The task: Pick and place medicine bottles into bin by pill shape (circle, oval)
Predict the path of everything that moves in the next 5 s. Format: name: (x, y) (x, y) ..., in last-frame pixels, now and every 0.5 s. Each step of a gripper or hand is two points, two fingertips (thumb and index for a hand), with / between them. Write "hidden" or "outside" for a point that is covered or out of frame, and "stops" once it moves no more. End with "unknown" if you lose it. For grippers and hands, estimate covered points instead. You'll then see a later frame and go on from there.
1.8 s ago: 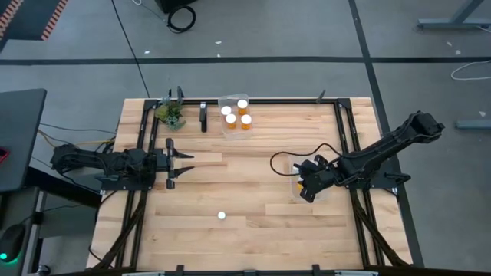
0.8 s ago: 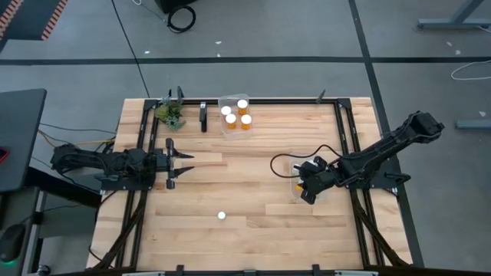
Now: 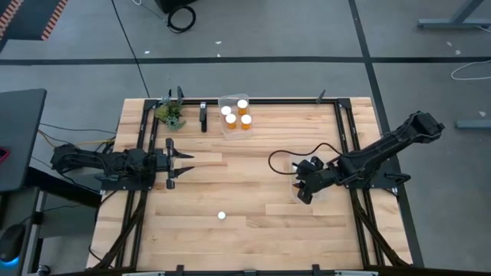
robot's right gripper: (294, 185)/(296, 179) (277, 186)/(279, 179) (244, 203)/(244, 195) (222, 217)/(220, 208) (217, 224)/(213, 212) (222, 222)/(218, 212) (221, 219)/(219, 212) (226, 212)/(224, 205) (239, 205)/(238, 198) (248, 203)/(248, 196) (262, 194)/(262, 186)

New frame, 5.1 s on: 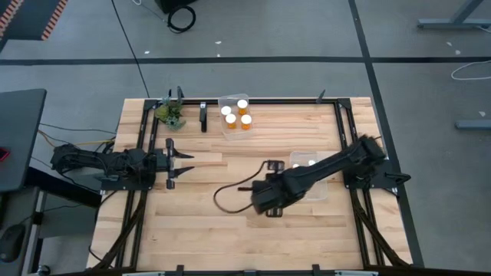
robot's right gripper: (267, 191)/(267, 183) (296, 177)/(298, 170) (308, 174)/(311, 168) (305, 177)/(309, 172) (306, 178)/(309, 172) (305, 177)/(308, 171) (303, 170)/(306, 164) (305, 161)/(306, 157) (310, 148)/(310, 148) (305, 149)/(305, 149) (305, 149)/(305, 149)

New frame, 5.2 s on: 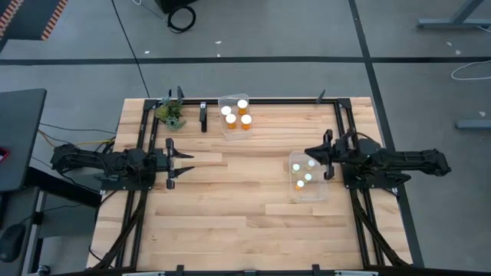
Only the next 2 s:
human hand: outside outside outside (0, 254)/(6, 238) (0, 243)/(8, 231)

